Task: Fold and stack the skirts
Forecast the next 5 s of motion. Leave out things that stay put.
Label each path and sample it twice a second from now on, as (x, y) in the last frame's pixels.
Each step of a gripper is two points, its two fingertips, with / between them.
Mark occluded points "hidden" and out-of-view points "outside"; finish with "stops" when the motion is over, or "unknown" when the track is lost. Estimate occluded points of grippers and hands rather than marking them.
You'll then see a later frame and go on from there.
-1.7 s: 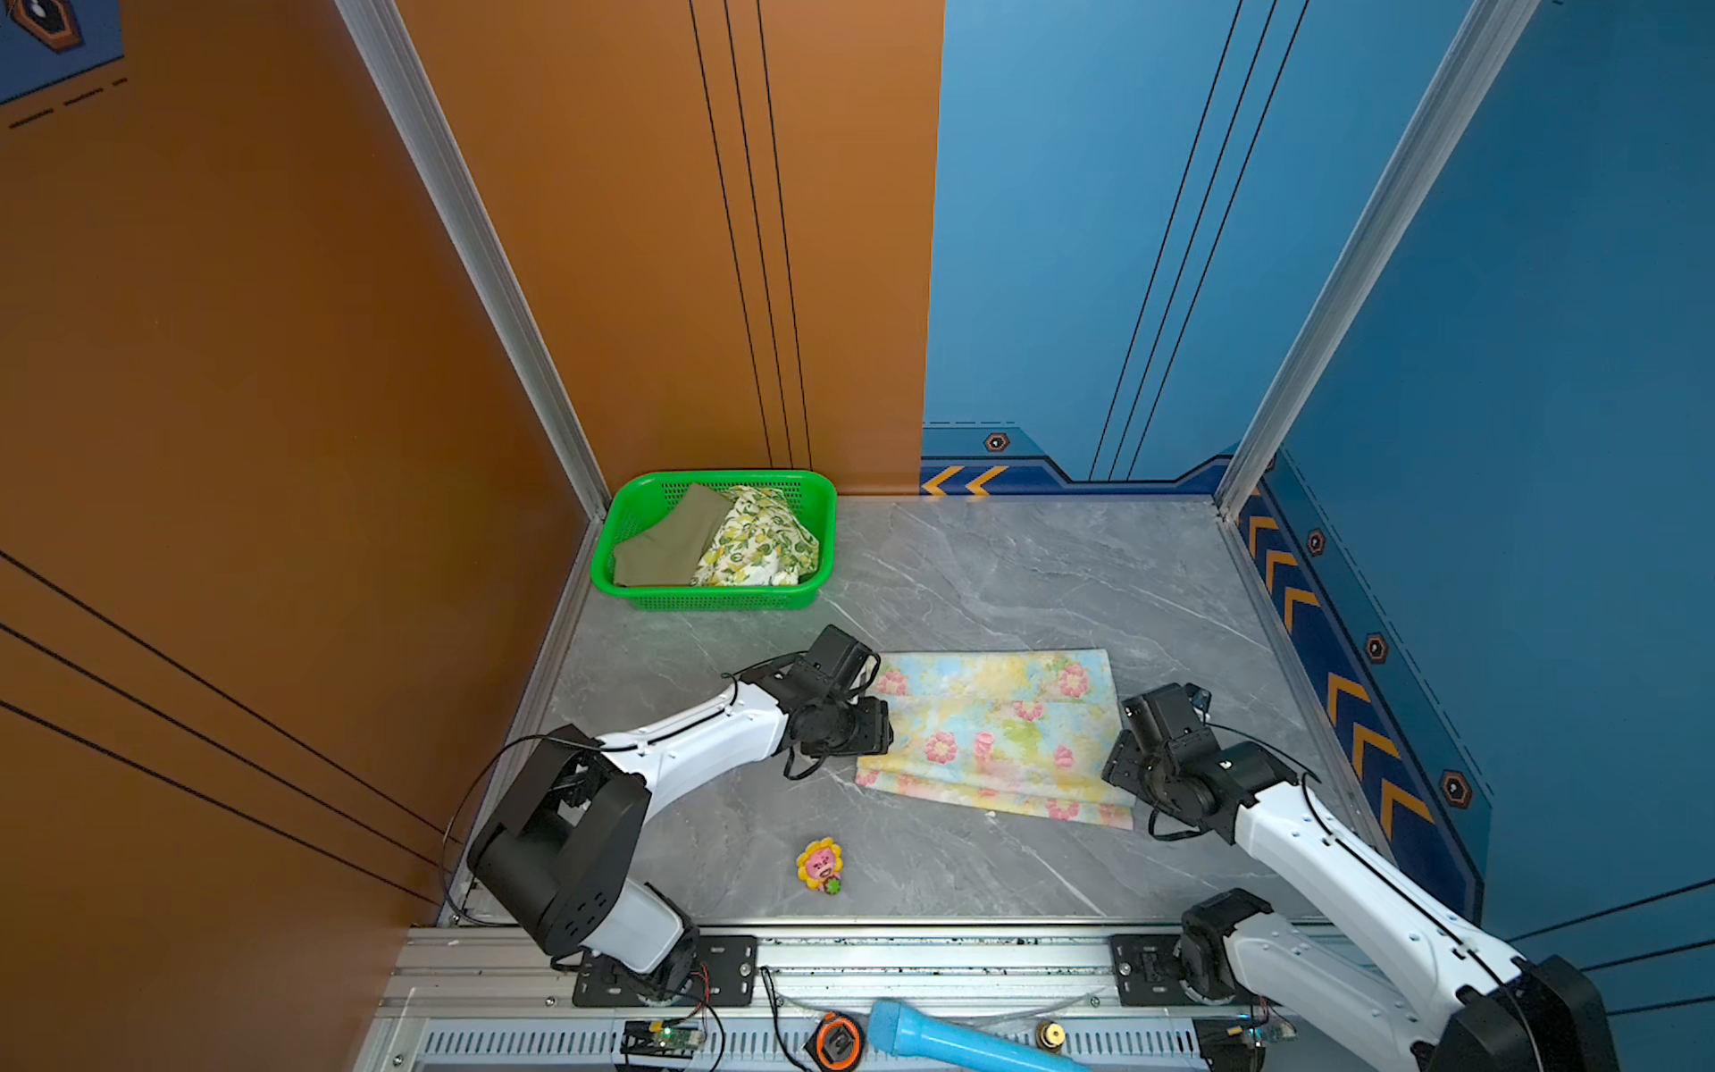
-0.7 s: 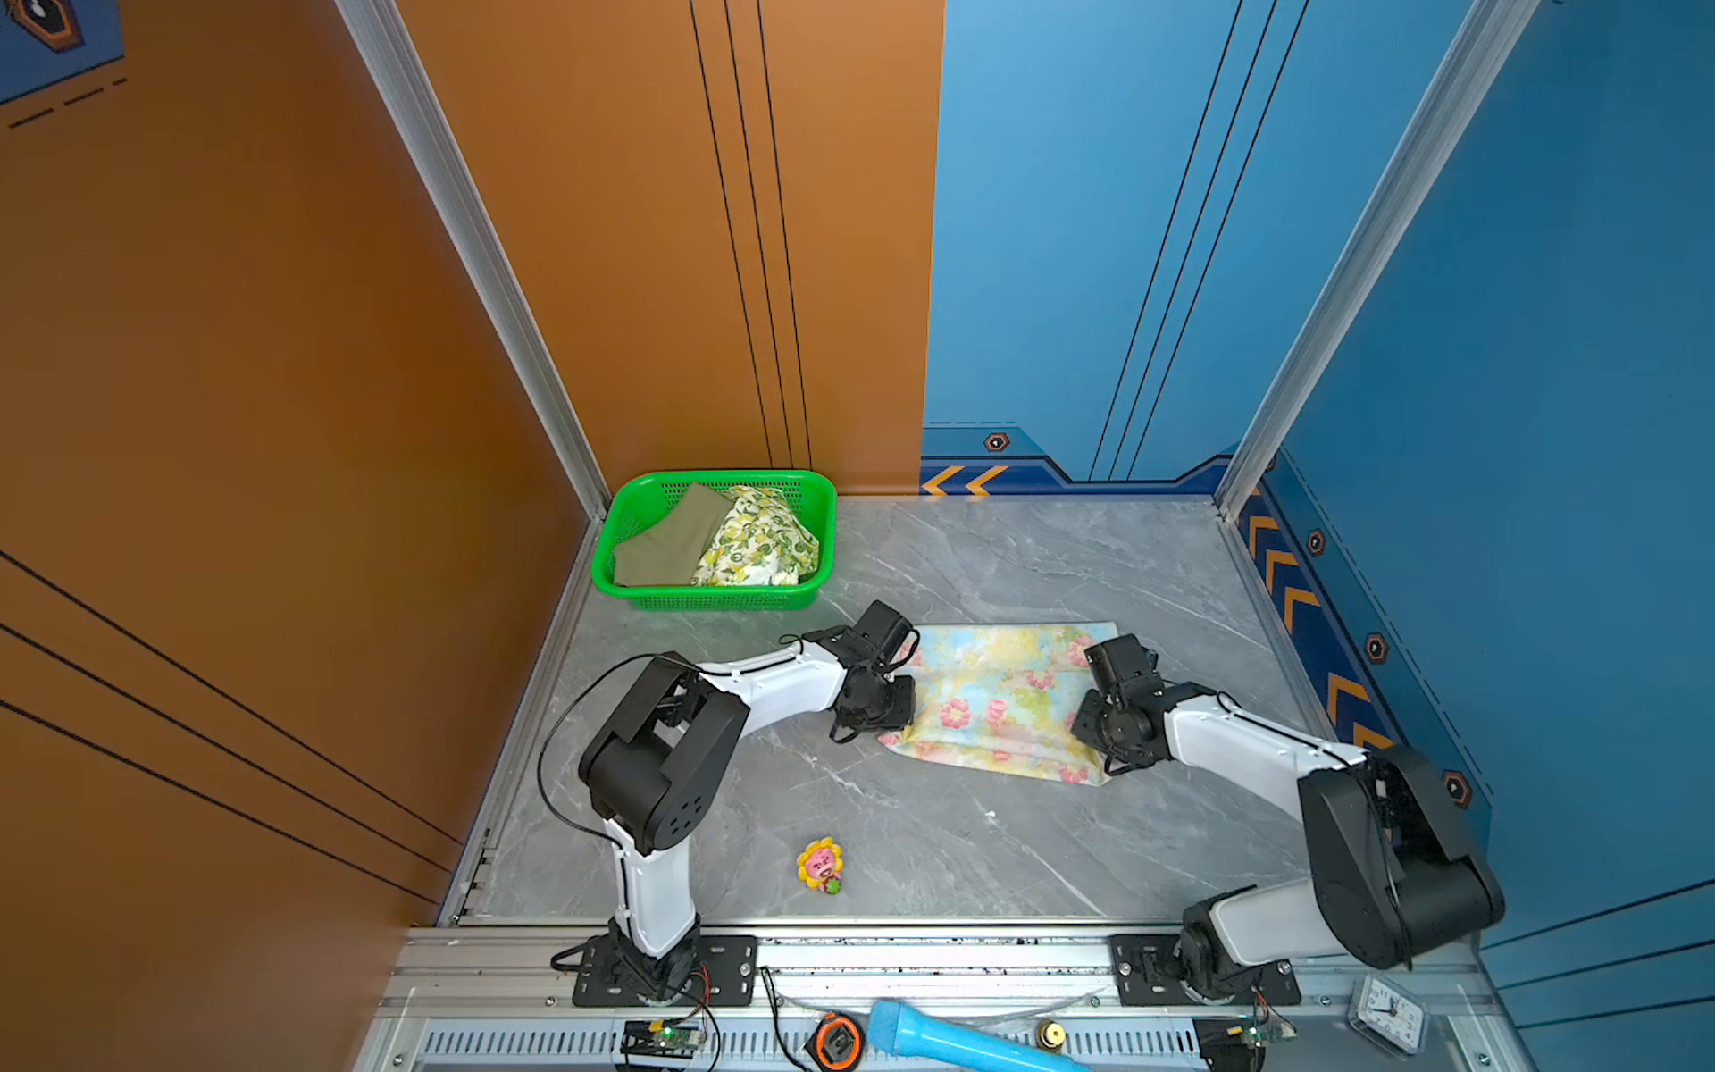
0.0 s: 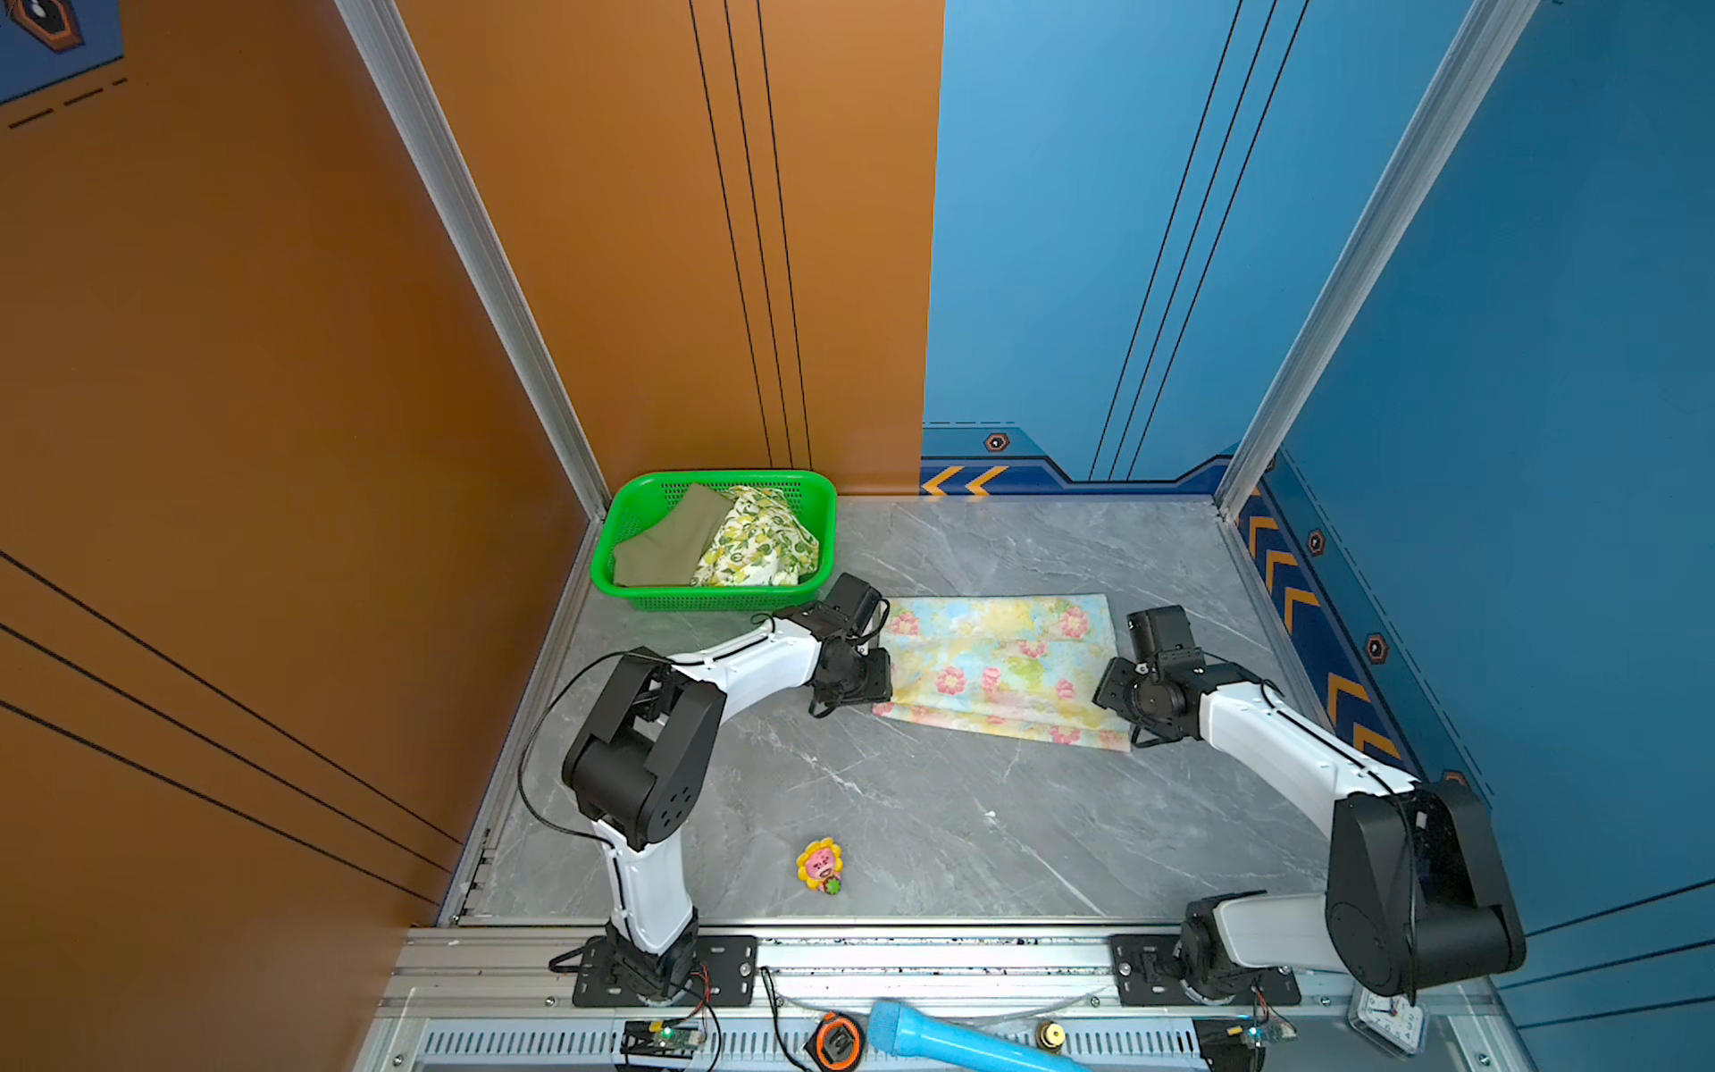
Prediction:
robot's left gripper: (862, 697)/(892, 694) (866, 700)/(894, 697) (872, 695)/(898, 691) (873, 689)/(899, 685) (890, 681)/(892, 680) (890, 668)/(891, 668) (884, 684)/(885, 684) (871, 706)/(898, 701) (875, 678)/(905, 674) (894, 691)/(926, 689) (891, 711)/(922, 709)
robot's right gripper: (1103, 689)/(1140, 709) (1111, 712)/(1138, 727) (1109, 704)/(1129, 715) (1107, 702)/(1123, 711) (1109, 703)/(1117, 708) (1118, 686)/(1120, 687) (1129, 710)/(1131, 711) (1112, 719)/(1149, 736) (1071, 695)/(1097, 703) (1058, 727)/(1075, 731) (1053, 751)/(1066, 754)

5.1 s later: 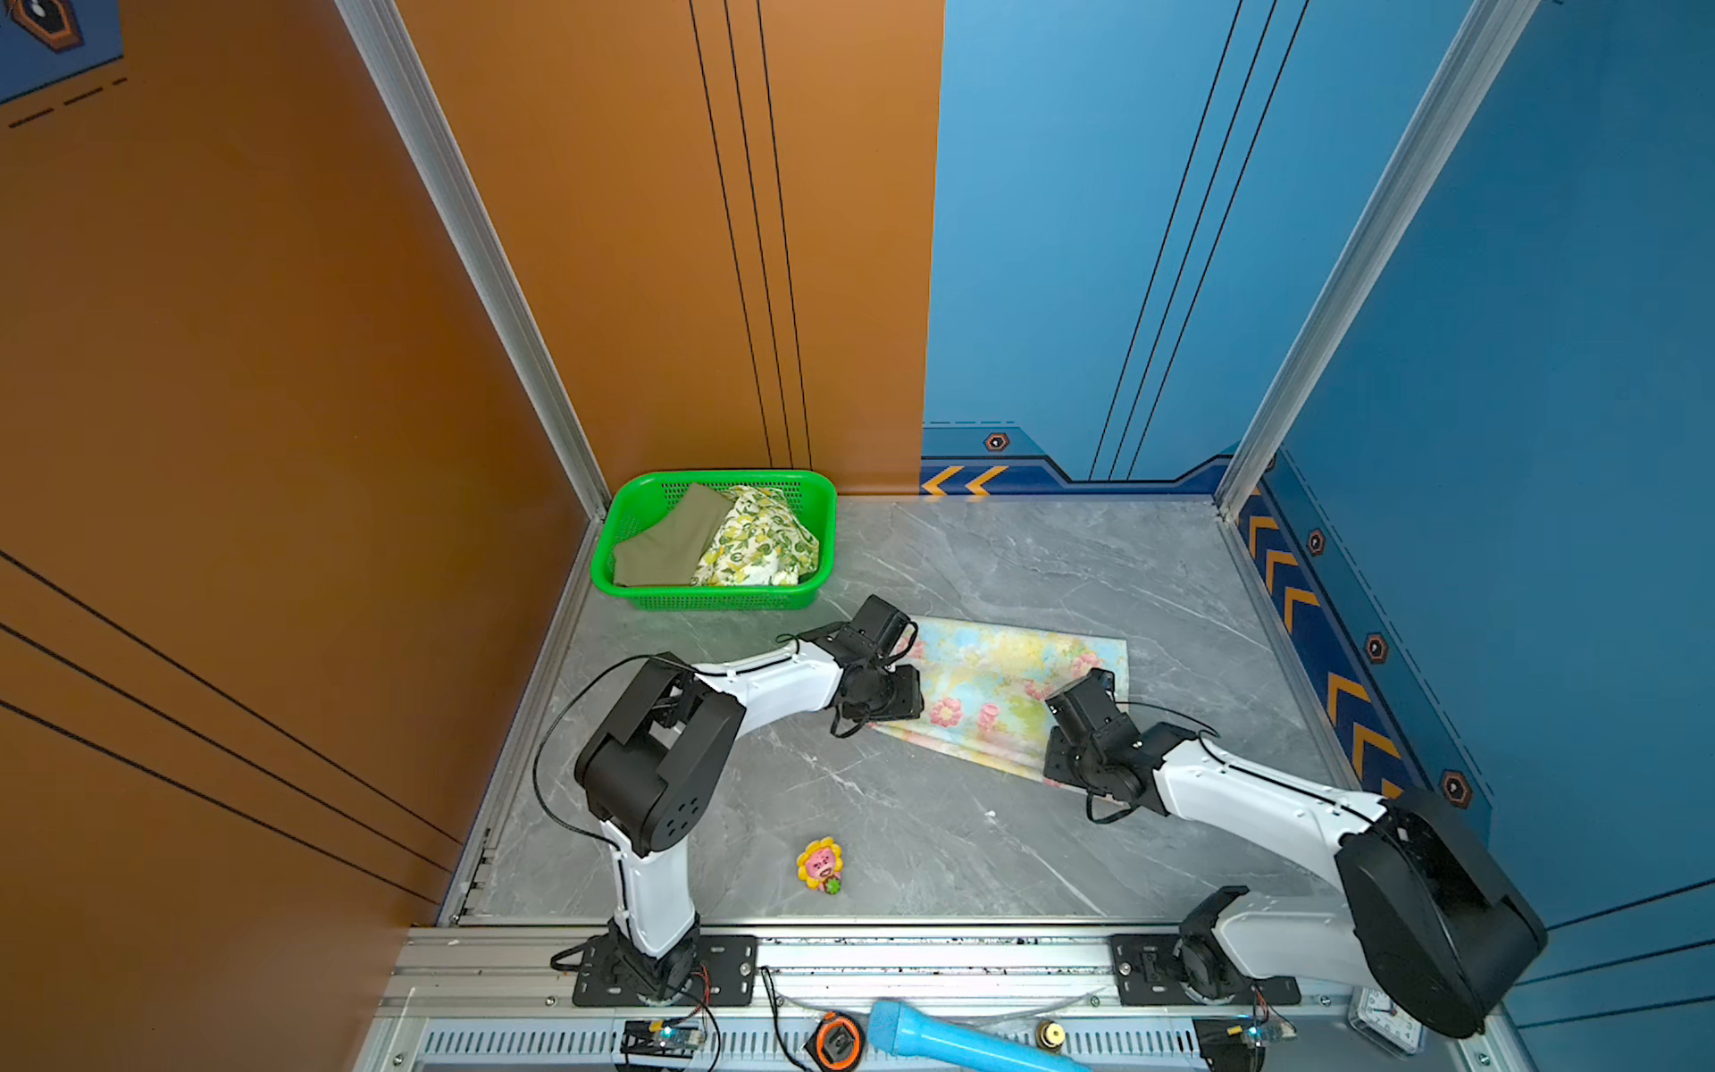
robot's left gripper: (891, 711)/(923, 708) (864, 657)/(908, 653) (848, 668)/(892, 664) (858, 681)/(903, 677) (873, 681)/(906, 678) (885, 676)/(887, 676) (907, 640)/(910, 641) (968, 644)/(971, 645) (996, 674)/(1000, 676) (1008, 652)/(1056, 674) (894, 670)/(936, 672)
robot's right gripper: (1057, 755)/(1075, 759) (1099, 708)/(1137, 730) (1105, 717)/(1135, 735) (1097, 710)/(1118, 722) (1089, 708)/(1108, 718) (1080, 705)/(1105, 718) (1076, 704)/(1095, 717) (1045, 700)/(1053, 706) (1033, 688)/(1042, 696) (1035, 681)/(1052, 697) (1025, 670)/(1061, 684)

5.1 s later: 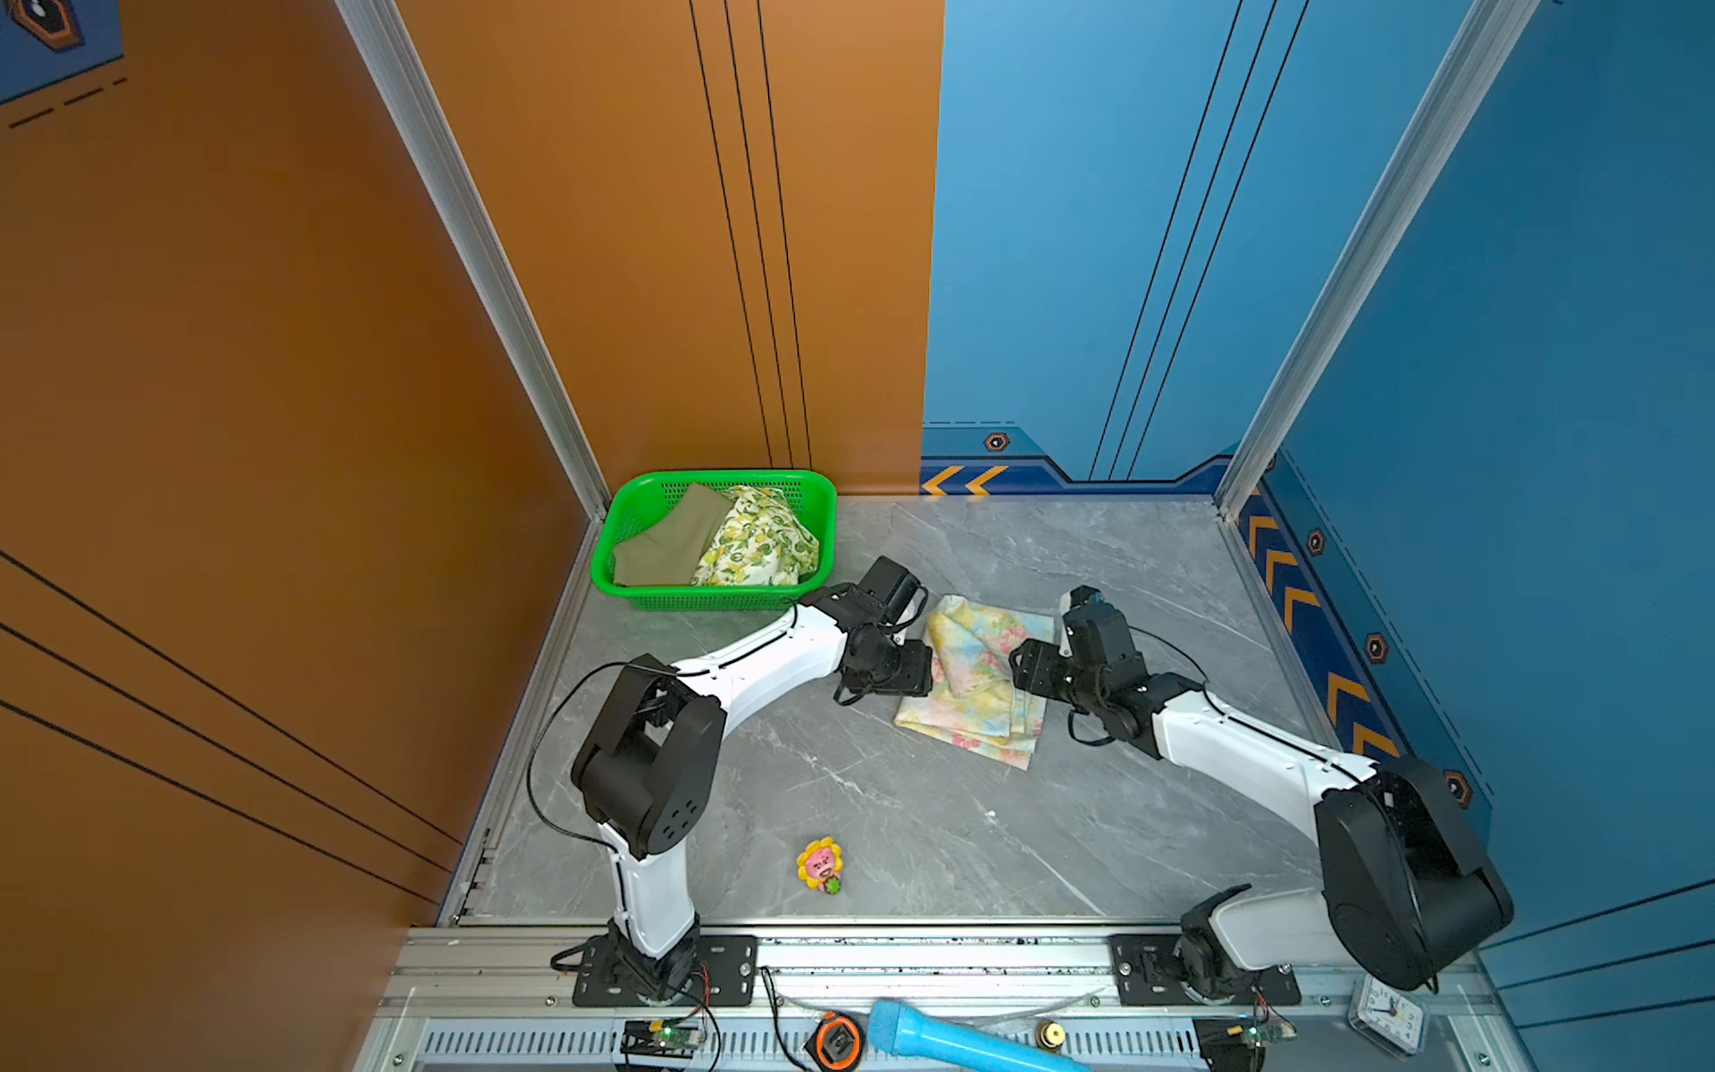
robot's left gripper: (891, 686)/(931, 687) (894, 695)/(925, 694) (915, 692)/(916, 692) (914, 690)/(915, 690) (910, 687)/(911, 687) (896, 684)/(927, 680) (970, 665)/(1009, 680) (986, 699)/(1020, 720) (1007, 707)/(1011, 710) (1009, 707)/(1010, 707) (1010, 694)/(1011, 694)
robot's right gripper: (1011, 657)/(1052, 667) (958, 609)/(1005, 608) (921, 604)/(971, 596) (938, 613)/(980, 600) (1008, 576)/(1036, 570) (1049, 600)/(1091, 605) (1078, 665)/(1106, 689) (1070, 688)/(1088, 712) (1060, 694)/(1072, 712) (1051, 694)/(1057, 702) (1045, 690)/(1045, 690)

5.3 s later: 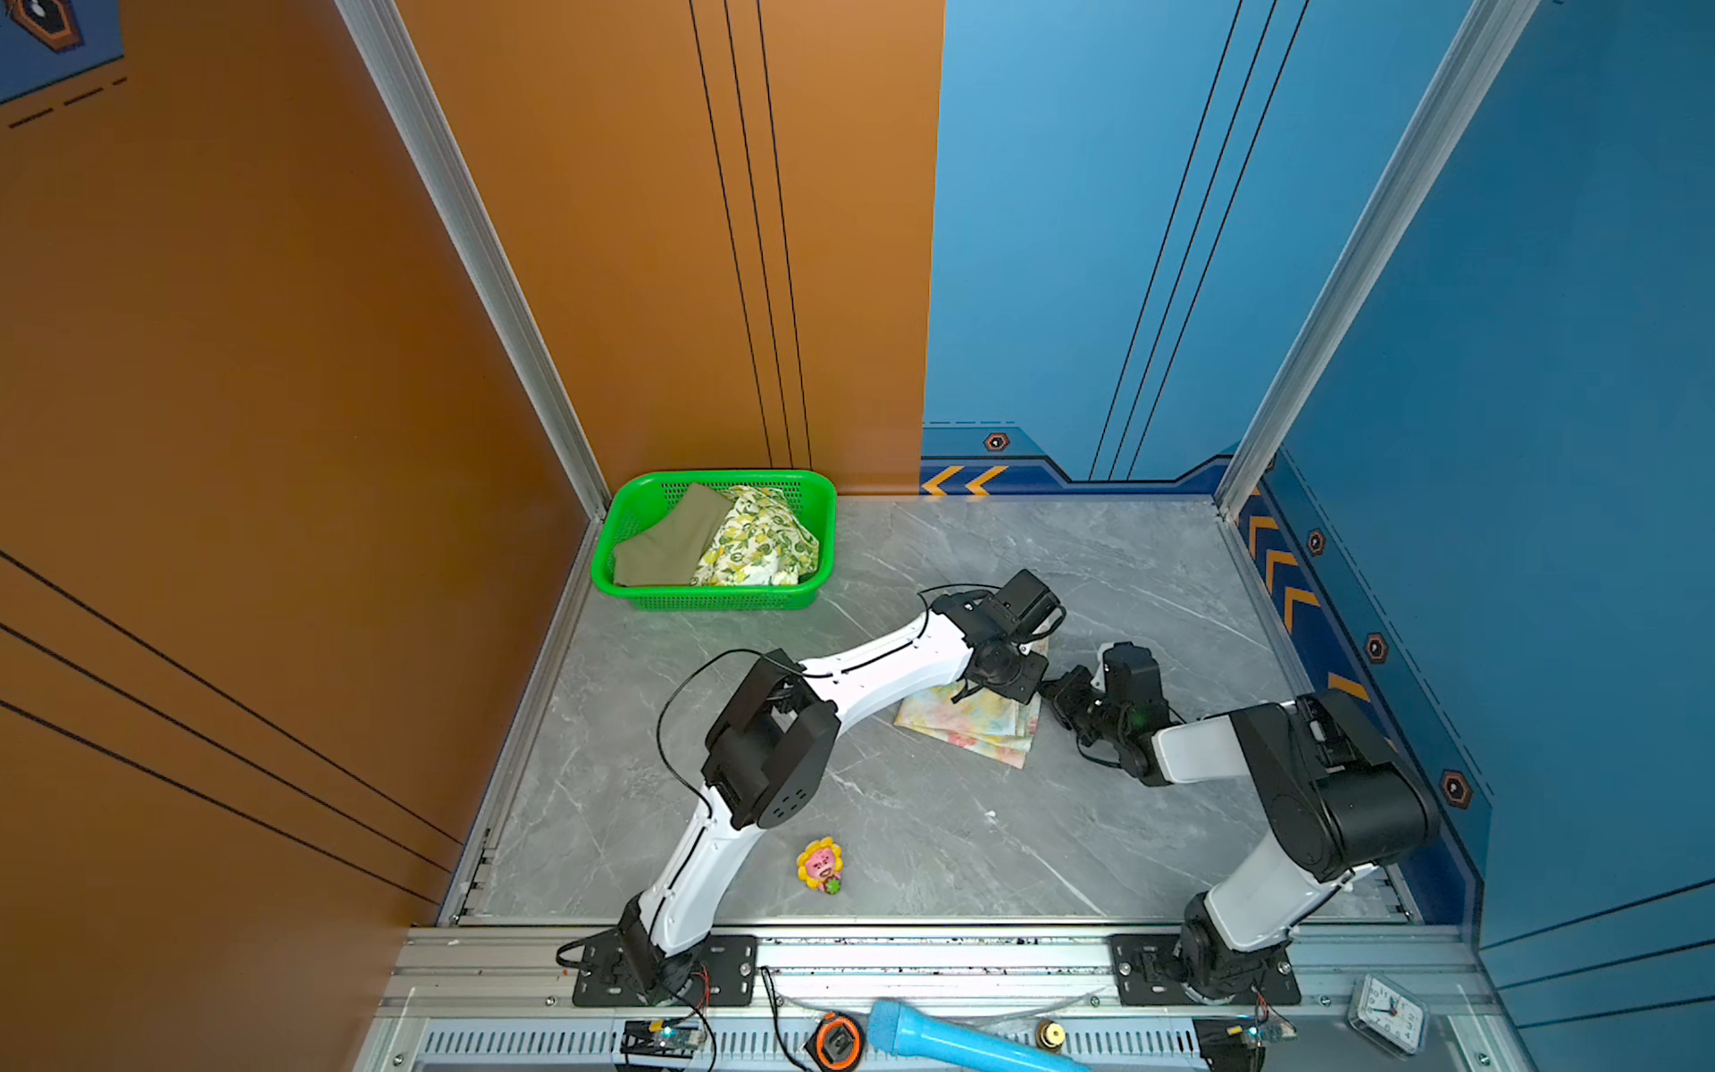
robot's left gripper: (1019, 682)/(1020, 682) (1027, 689)/(1028, 689) (1028, 703)/(1029, 703) (1036, 700)/(1039, 701) (1028, 697)/(1049, 702) (1018, 657)/(1048, 663) (943, 669)/(974, 672) (927, 676)/(959, 680) (942, 644)/(974, 648) (959, 645)/(990, 647) (948, 633)/(980, 634)
robot's right gripper: (1039, 688)/(1039, 688) (1038, 687)/(1038, 689) (1035, 677)/(1043, 690) (1037, 674)/(1047, 691) (1048, 674)/(1061, 694) (1049, 678)/(1071, 702) (1025, 689)/(1056, 705) (1027, 694)/(1042, 698) (1030, 692)/(1033, 693) stops

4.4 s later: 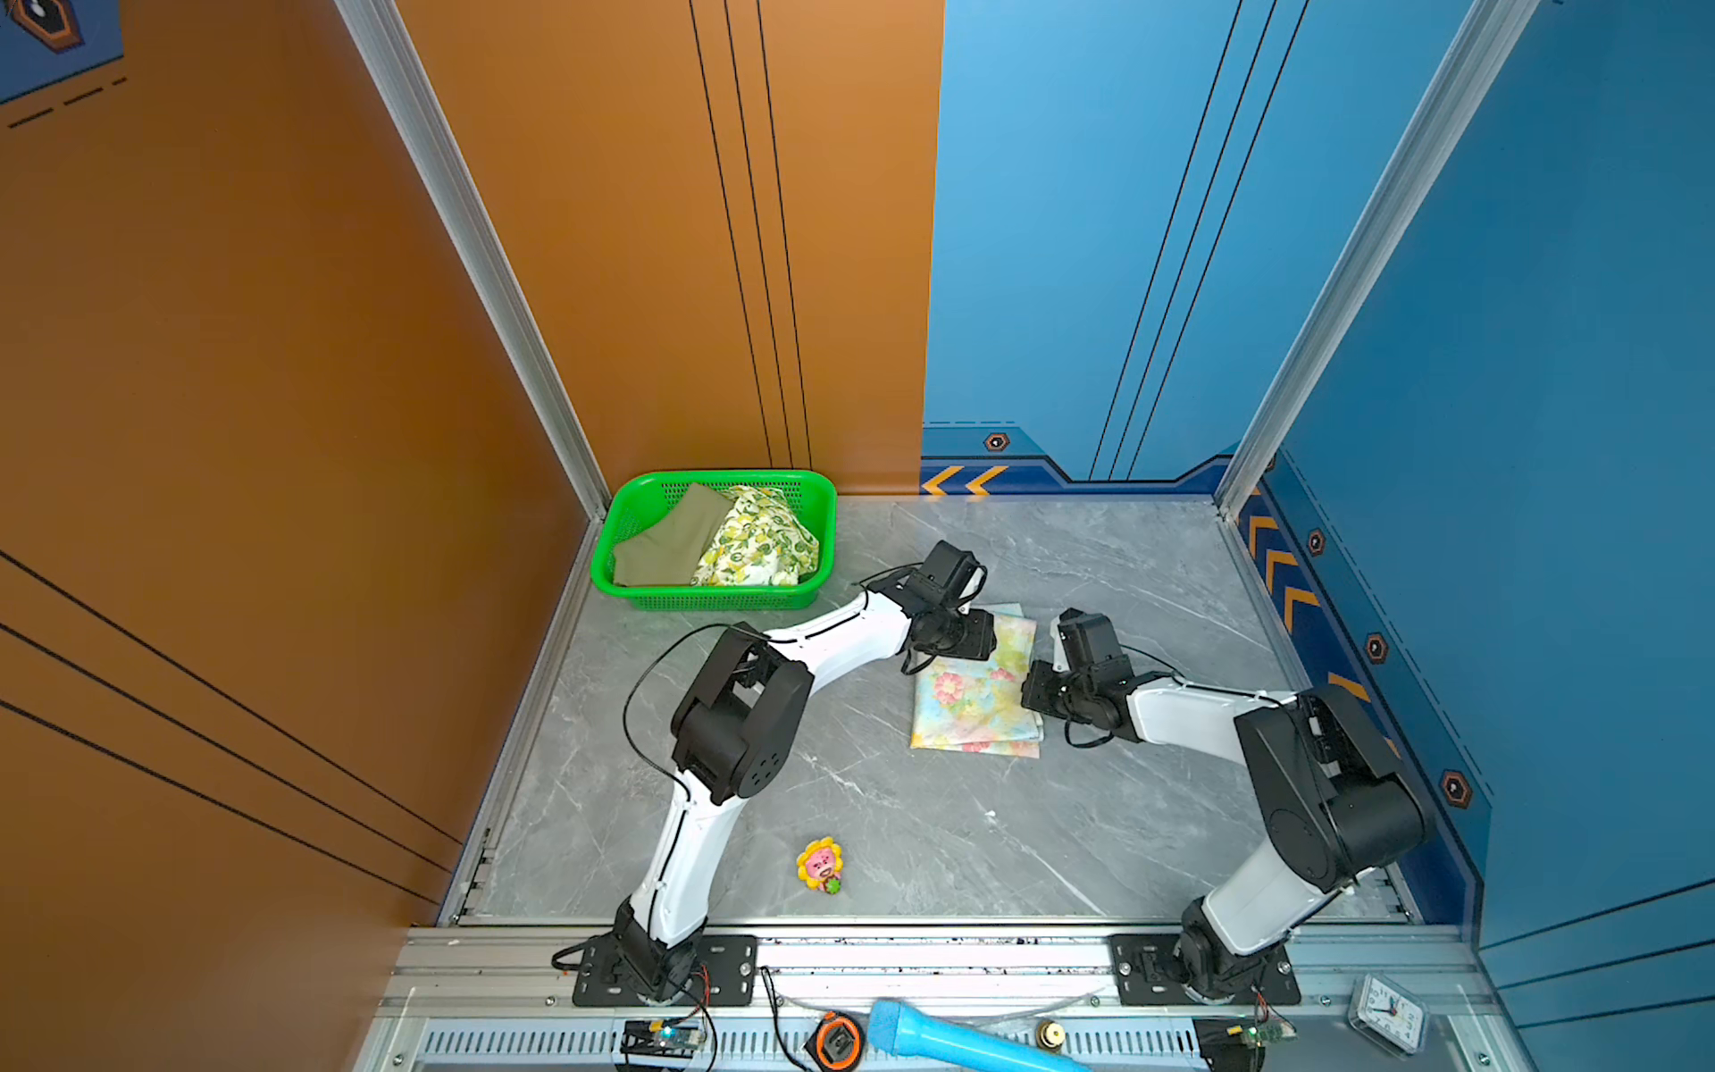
pastel floral skirt: (978, 681) (978, 682) (978, 683) (978, 683) (979, 682) (981, 687) (995, 682) (1051, 647) (1108, 612) (1137, 590) (1148, 576)
robot's left gripper: (963, 642)/(994, 644) (950, 635)/(981, 636) (938, 676)/(971, 678) (936, 689)/(969, 693) (930, 727)/(964, 732) (984, 636)/(1018, 637) (1008, 643)/(1034, 635) (987, 617)/(1020, 606) (915, 624)/(958, 618) (890, 646)/(935, 640) (861, 628)/(913, 619)
robot's right gripper: (1025, 690)/(1027, 690) (1025, 690)/(1027, 690) (1025, 690)/(1028, 690) (1028, 693)/(1031, 693) (1029, 693)/(1032, 694) (1033, 700)/(1035, 701) (1034, 703)/(1036, 704) (1046, 700)/(1048, 701) (1139, 651)/(1140, 654) (1179, 612)/(1179, 615) (1170, 589)/(1170, 592)

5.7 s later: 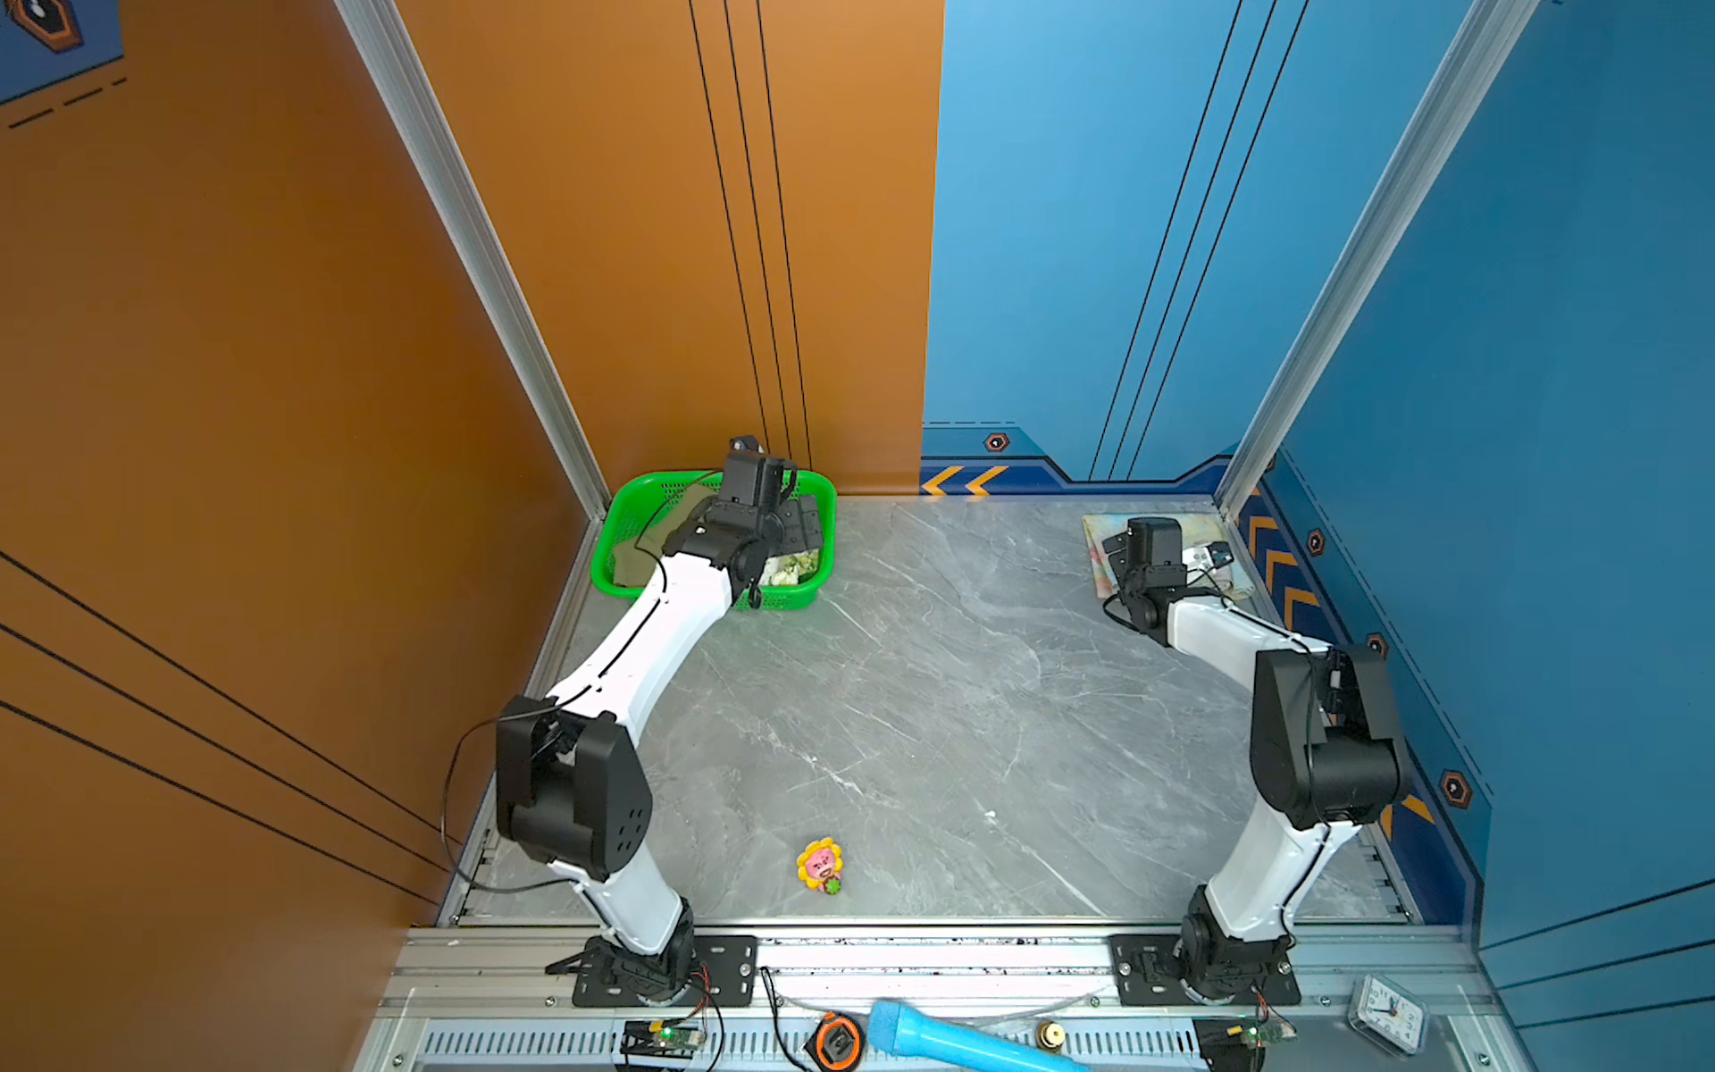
olive green skirt: (670, 541) (670, 541) (670, 541) (671, 537) (672, 527) (673, 515) (808, 528) (926, 597) (981, 689) stops
robot's left gripper: (743, 528)/(807, 517) (669, 546)/(725, 535) (660, 551)/(708, 531) (692, 525)/(693, 524) (653, 463)/(654, 462) (636, 429)/(637, 429) (738, 366)/(739, 366) (910, 526)/(918, 527) (859, 602)/(911, 607) (801, 655)/(854, 657) (787, 659)/(839, 659)
robot's right gripper: (1126, 539)/(1148, 594) (1004, 582)/(1054, 601) (972, 591)/(1024, 602) (981, 591)/(1031, 602) (992, 595)/(1043, 606) (995, 599)/(1045, 612) (1022, 589)/(1073, 606) (1105, 610)/(1158, 637) (1030, 708)/(1087, 718) (958, 795)/(1014, 779) (967, 806)/(987, 800)

